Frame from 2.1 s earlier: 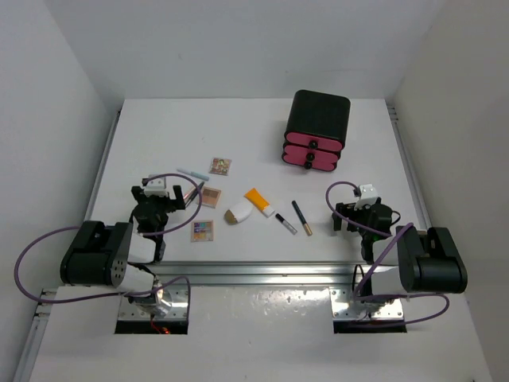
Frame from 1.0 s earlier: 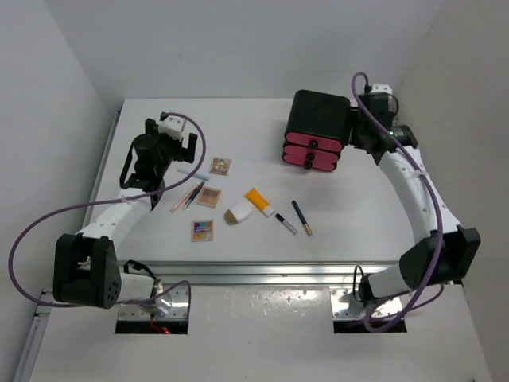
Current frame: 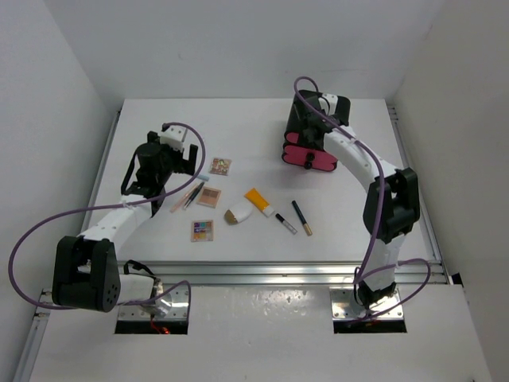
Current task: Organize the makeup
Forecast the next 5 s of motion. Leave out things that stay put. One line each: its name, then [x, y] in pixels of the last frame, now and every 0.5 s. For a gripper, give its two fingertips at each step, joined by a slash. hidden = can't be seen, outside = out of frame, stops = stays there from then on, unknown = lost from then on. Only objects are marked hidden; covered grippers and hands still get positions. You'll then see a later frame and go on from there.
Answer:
pink top drawer: [313, 141] [313, 141] [312, 145] [310, 153] [309, 158] stops
white oval bottle with gold cap: [238, 213] [238, 213] [238, 213] [238, 213] [238, 213] [238, 213] [237, 210] [235, 200] hidden [295, 157] [295, 161]
robot's left gripper: [169, 145]/[195, 154] [170, 147]/[196, 157] [171, 157]/[196, 168] [184, 170]/[203, 187] [237, 192]/[241, 216] [235, 204]/[244, 226] [239, 209]/[244, 224] [248, 166]/[256, 181] [295, 124]/[312, 133] [290, 141]/[308, 145] [289, 147]/[311, 154]
robot's right gripper: [309, 142]/[324, 145] [312, 144]/[319, 145] [307, 163]/[315, 164] [287, 186]/[315, 185] [292, 206]/[322, 200] [312, 216]/[343, 209] [320, 221]/[351, 214] [321, 215]/[352, 211] [337, 209]/[370, 215] [344, 207]/[377, 215] [343, 207]/[377, 211]

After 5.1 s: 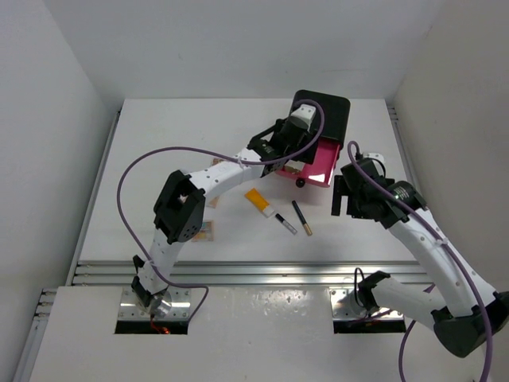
orange tube with white cap: [259, 202] [259, 202] [259, 202] [258, 203] [249, 195] [255, 178] [312, 162] [318, 162] stops
robot's left gripper: [289, 144]/[313, 151] [274, 104]/[301, 112] [164, 131]/[195, 131] [164, 144]/[193, 142] [166, 146]/[194, 145] [168, 145]/[195, 143] [171, 146]/[198, 145] [173, 146]/[199, 144] [174, 146]/[200, 145] [175, 154]/[202, 152] [175, 154]/[201, 152]
robot's right gripper: [340, 208]/[374, 210] [312, 208]/[339, 199] [259, 221]/[277, 204] [253, 220]/[269, 204] [257, 215]/[263, 209] [252, 163]/[261, 161] [313, 163]/[323, 165] [309, 166]/[328, 170] [308, 157]/[316, 158] [296, 182]/[311, 184] [295, 183]/[309, 186]

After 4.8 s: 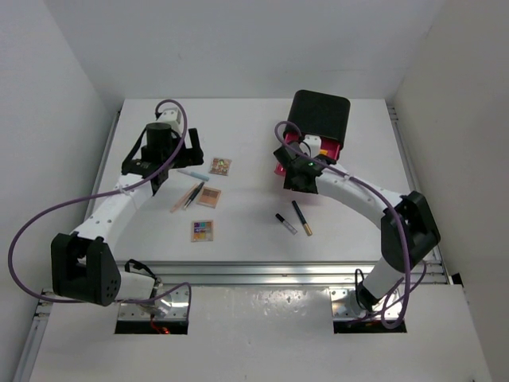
pink top drawer: [307, 159] [307, 159] [307, 159] [309, 154] [312, 147] [313, 140] stops
robot's right gripper: [295, 183]/[309, 185] [294, 186]/[305, 188] [296, 187]/[304, 188] [302, 173]/[310, 174] [306, 154]/[314, 155] [308, 149]/[316, 151] [303, 147]/[320, 150] [306, 148]/[320, 151] [307, 142]/[322, 145] [306, 149]/[322, 151] [306, 154]/[320, 157]

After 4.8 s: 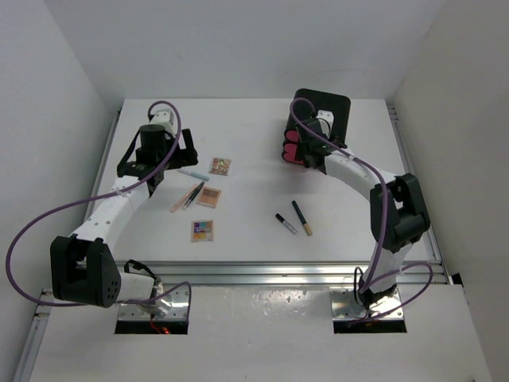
pink middle drawer: [311, 154] [311, 154] [311, 154] [311, 157] [309, 162] stops
multicolour eyeshadow palette: [202, 231] [202, 231] [202, 231] [202, 231] [202, 231] [202, 231] [202, 231] [202, 231] [207, 220] [214, 206] hidden
robot's left gripper: [170, 156]/[196, 153] [170, 156]/[196, 153] [170, 156]/[196, 153] [170, 157]/[196, 154] [169, 159]/[195, 157] [173, 170]/[189, 172] [189, 187]/[201, 209] [203, 221]/[202, 245] [206, 218]/[205, 240] [208, 216]/[208, 234] [265, 140]/[278, 153]
robot's right gripper: [305, 154]/[320, 157] [306, 154]/[320, 157] [307, 154]/[316, 156] [307, 157]/[315, 159] [304, 179]/[312, 180] [294, 186]/[316, 187] [288, 211]/[310, 203] [290, 224]/[313, 214] [295, 228]/[317, 219] [301, 222]/[325, 214] [329, 208]/[356, 213]

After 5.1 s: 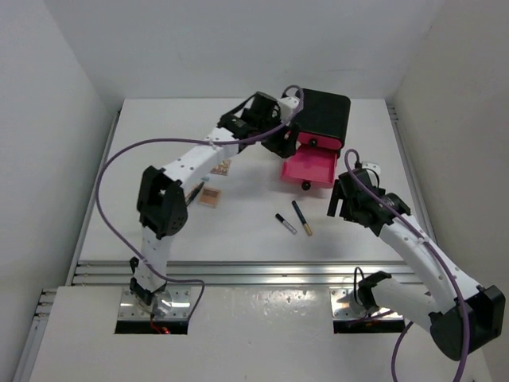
robot's left gripper: [280, 142]/[295, 153] [296, 157]/[314, 164] [290, 160]/[313, 167] [294, 142]/[318, 153] [218, 122]/[246, 133] [199, 190]/[223, 199] [201, 195]/[225, 201] [199, 196]/[223, 202] [200, 198]/[222, 202] [212, 197]/[228, 202] [255, 134]/[274, 138]
robot's right gripper: [335, 209]/[362, 215] [348, 214]/[376, 220] [351, 216]/[382, 220] [342, 202]/[374, 200] [318, 189]/[346, 183] [311, 196]/[337, 190] [310, 199]/[337, 194] [311, 199]/[337, 194] [311, 199]/[338, 195] [313, 201]/[341, 196] [329, 196]/[358, 199]

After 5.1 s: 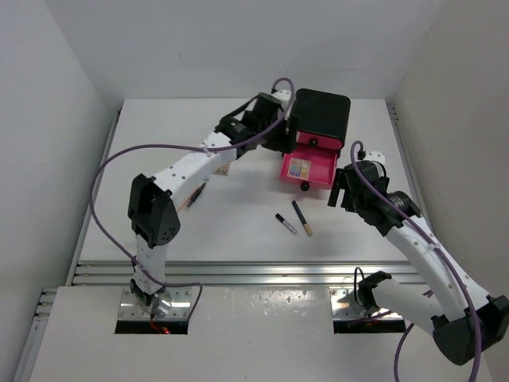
small palette with round glitter pans: [220, 166] [220, 166] [220, 166] [220, 166] [220, 166] [220, 166] [221, 165] hidden hidden hidden [315, 177]
robot's left gripper: [275, 140]/[294, 145] [291, 163]/[310, 169] [292, 164]/[316, 172] [259, 132]/[286, 140] [210, 161]/[233, 165] [210, 166]/[233, 170] [215, 165]/[231, 169] [267, 137]/[277, 154] [308, 156]/[310, 176] [311, 159]/[311, 178] [309, 156]/[309, 181]
robot's right gripper: [335, 196]/[363, 201] [344, 201]/[373, 207] [345, 204]/[377, 207] [333, 202]/[363, 202] [327, 200]/[357, 200] [327, 199]/[356, 198] [327, 197]/[357, 197] [339, 193]/[370, 195] [348, 198]/[379, 203] [354, 203]/[385, 210] [354, 205]/[384, 211]

